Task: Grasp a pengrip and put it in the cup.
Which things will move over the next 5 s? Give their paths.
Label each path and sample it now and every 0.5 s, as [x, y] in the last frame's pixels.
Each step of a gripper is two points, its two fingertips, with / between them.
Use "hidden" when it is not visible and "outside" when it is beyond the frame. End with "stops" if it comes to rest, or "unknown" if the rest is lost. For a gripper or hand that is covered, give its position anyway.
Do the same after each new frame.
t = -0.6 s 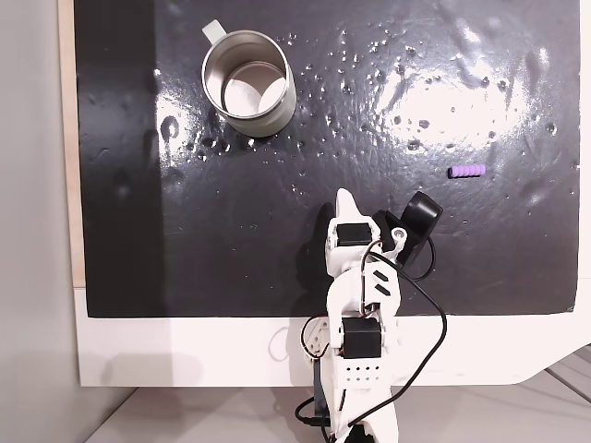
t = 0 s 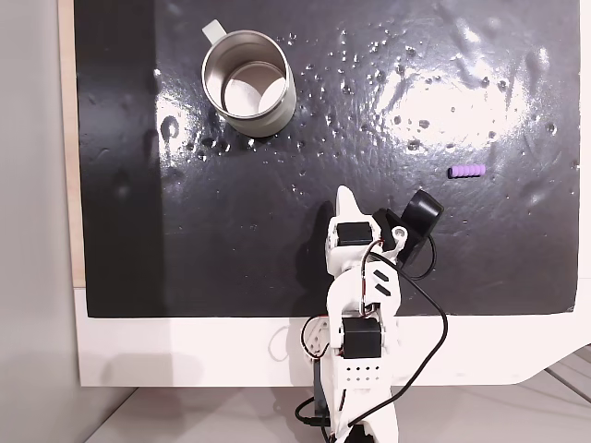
purple pen grip: [467, 171] [467, 171] [467, 171] [467, 171] [467, 171] [467, 171] [467, 171] [467, 171] [467, 171] [471, 171] [488, 168]
gripper: [351, 195]/[351, 195] [351, 195]/[351, 195] [381, 200]/[382, 192] [455, 224]/[460, 196] [474, 222]/[479, 180] [489, 196]/[493, 156] [488, 197]/[492, 160] [484, 188]/[487, 152] [473, 182]/[474, 150] [468, 182]/[468, 178] [492, 171]/[492, 169]

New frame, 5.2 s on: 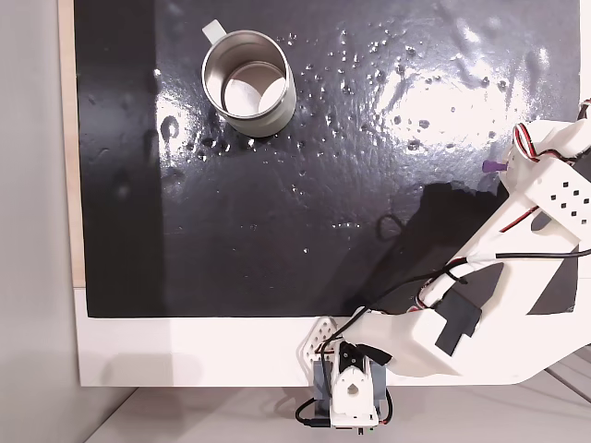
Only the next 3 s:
purple pen grip: [502, 166] [527, 158] [468, 110] [421, 72] hidden hidden hidden
gripper: [504, 172]/[504, 170] [530, 163]/[531, 160] [497, 122]/[498, 119] [396, 72]/[396, 69] [287, 64]/[287, 62] [224, 63]/[223, 61] [224, 70]/outside

